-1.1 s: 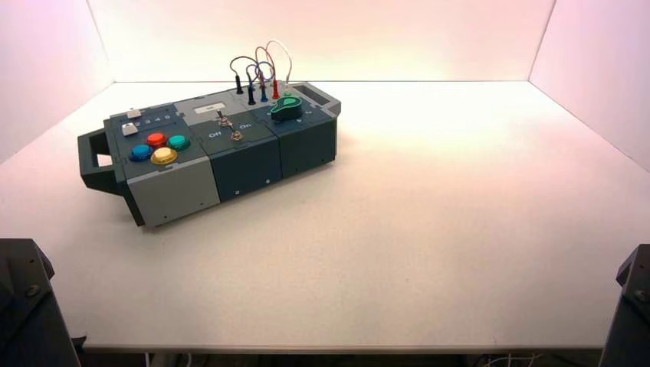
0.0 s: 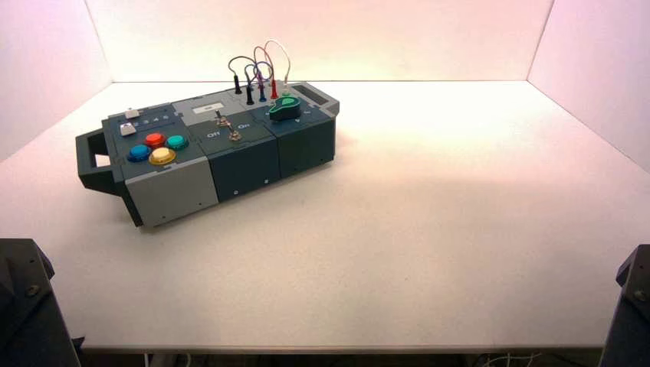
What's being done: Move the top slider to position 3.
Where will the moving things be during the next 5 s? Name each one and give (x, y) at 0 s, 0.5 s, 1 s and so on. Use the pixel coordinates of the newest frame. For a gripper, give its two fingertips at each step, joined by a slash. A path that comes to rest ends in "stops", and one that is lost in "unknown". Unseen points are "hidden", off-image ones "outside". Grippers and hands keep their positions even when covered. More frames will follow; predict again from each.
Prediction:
robot's right gripper: outside outside (158, 26)/(159, 26) (78, 63)/(78, 63) (87, 98)/(87, 98) (91, 98)/(91, 98) (111, 97)/(112, 97) (121, 102)/(121, 102) (123, 101)/(123, 101) (131, 108)/(131, 108) (126, 109)/(126, 108)

